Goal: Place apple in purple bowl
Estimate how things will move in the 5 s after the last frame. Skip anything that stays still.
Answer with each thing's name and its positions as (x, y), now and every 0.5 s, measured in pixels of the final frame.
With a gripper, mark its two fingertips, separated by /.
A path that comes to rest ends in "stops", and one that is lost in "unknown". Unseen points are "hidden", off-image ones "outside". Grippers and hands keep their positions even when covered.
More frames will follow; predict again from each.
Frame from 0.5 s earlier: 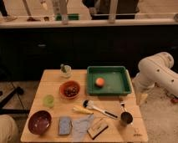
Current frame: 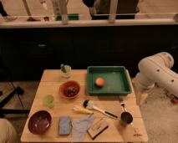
robot's right gripper: (137, 104)/(132, 83) (137, 103)/(132, 83) (137, 103)/(132, 83) (137, 103)/(128, 84) (135, 101)/(123, 83) (134, 100)/(120, 82) (131, 98)/(117, 83) (129, 96)/(113, 82) (127, 94)/(111, 81) (124, 92)/(109, 80) (123, 91)/(107, 79)

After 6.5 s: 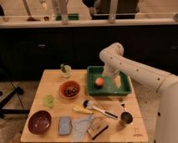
robot's right gripper: (117, 87)/(103, 77) (115, 86)/(101, 77) (114, 86)/(100, 77) (112, 86)/(99, 77) (112, 86)/(98, 78) (111, 87)/(97, 79) (109, 88)/(96, 80) (109, 88)/(96, 81) (109, 89)/(95, 82) (106, 89)/(94, 84) (102, 87)/(94, 83)

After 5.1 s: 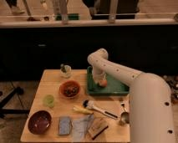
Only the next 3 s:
robot's right gripper: (101, 86)/(95, 83) (97, 86)/(95, 85) (100, 85)/(90, 81) (105, 84)/(89, 78) (106, 83)/(91, 77) (106, 83)/(92, 76) (107, 85)/(93, 78)

